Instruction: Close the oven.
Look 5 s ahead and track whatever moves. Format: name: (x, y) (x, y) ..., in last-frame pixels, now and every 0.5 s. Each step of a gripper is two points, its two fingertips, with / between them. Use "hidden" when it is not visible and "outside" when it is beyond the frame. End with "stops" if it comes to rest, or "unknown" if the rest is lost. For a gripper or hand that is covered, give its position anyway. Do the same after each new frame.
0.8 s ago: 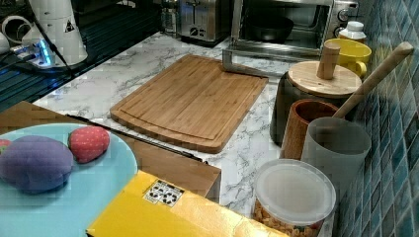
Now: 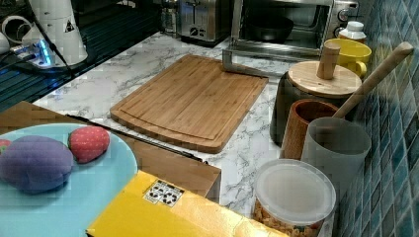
black robot gripper: outside outside outside (259, 40)/(272, 42) (254, 67)/(263, 70) (254, 77)/(262, 79) (259, 75)/(266, 76) (279, 60)/(284, 61) (284, 64)/(289, 64) (284, 69)/(289, 70) (276, 67)/(282, 69)

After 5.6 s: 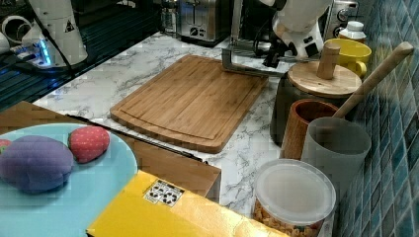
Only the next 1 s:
toaster oven door: (275, 58) (277, 45) (278, 33)

